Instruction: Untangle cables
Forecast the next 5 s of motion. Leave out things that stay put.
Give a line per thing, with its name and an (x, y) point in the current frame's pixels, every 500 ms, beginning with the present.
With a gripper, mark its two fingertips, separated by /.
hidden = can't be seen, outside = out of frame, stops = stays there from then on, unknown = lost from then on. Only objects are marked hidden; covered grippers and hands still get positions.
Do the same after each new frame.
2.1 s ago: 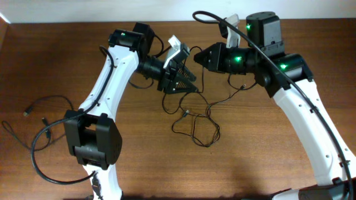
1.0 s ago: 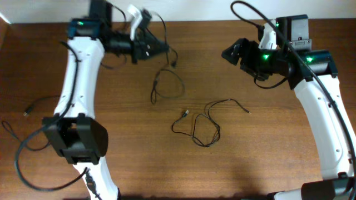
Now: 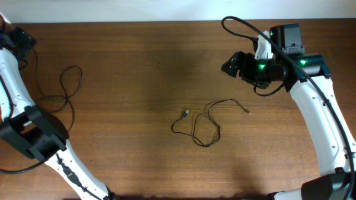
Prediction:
thin black USB cable: (206, 124) (206, 124) (206, 124) (206, 124) (196, 104) (187, 84) (199, 84) (212, 84) (212, 74) (163, 73) (169, 75)
robot's left gripper: (12, 64)/(30, 43) (45, 62)/(63, 41) (149, 73)/(174, 73) (190, 102)/(204, 117) (202, 113)/(206, 119) (184, 58)/(184, 58) (182, 52)/(182, 52) (205, 69)/(205, 69) (192, 62)/(192, 62) (151, 52)/(151, 52) (163, 56)/(163, 56)
robot's right gripper: (223, 68)/(241, 76) (223, 71)/(242, 79) (244, 72)/(264, 82) (246, 73)/(267, 83) (246, 75)/(267, 84) (246, 76)/(267, 85) (232, 73)/(248, 78) (213, 61)/(228, 65) (231, 69)/(231, 69) (227, 73)/(238, 77) (173, 79)/(180, 83)

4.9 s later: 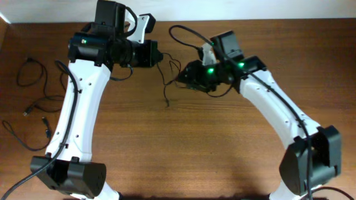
thin black USB cable: (169, 75) (169, 77) (169, 78) (171, 77) (190, 58) (215, 52) (225, 75) (157, 44) (53, 31) (46, 54) (41, 65)
robot's left gripper: (162, 57)/(162, 57) (163, 56)/(163, 56) (170, 58)/(170, 58) (168, 56)/(168, 56) (164, 74)/(164, 74) (221, 83)/(221, 83) (199, 88)/(199, 88) (138, 22)/(138, 22) outside (32, 76)/(58, 68) (18, 9)/outside
robot's right gripper: (178, 78)/(187, 83) (169, 73)/(173, 77) (169, 76)/(171, 78) (171, 80)/(171, 80) (201, 56)/(202, 56) (208, 24)/(208, 24) outside/(254, 8) (247, 62)/(267, 79) (246, 65)/(268, 80) (239, 68)/(260, 82) (224, 79)/(248, 84)

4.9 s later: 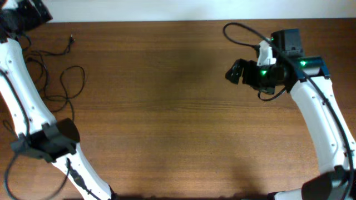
robot's left gripper: (22, 25)/(49, 11) (92, 54)/(128, 52) (107, 89)/(138, 90) (112, 93)/(141, 94) (112, 93)/(141, 94) (112, 93)/(141, 94) (112, 93)/(141, 94) (103, 106)/(134, 109) (98, 112)/(129, 115) (102, 119)/(132, 124) (106, 119)/(136, 125)
robot's right gripper: (227, 76)/(250, 83) (236, 88)/(265, 90) (239, 82)/(269, 84) (235, 81)/(265, 81) (262, 82)/(294, 84) (256, 119)/(283, 119) stops

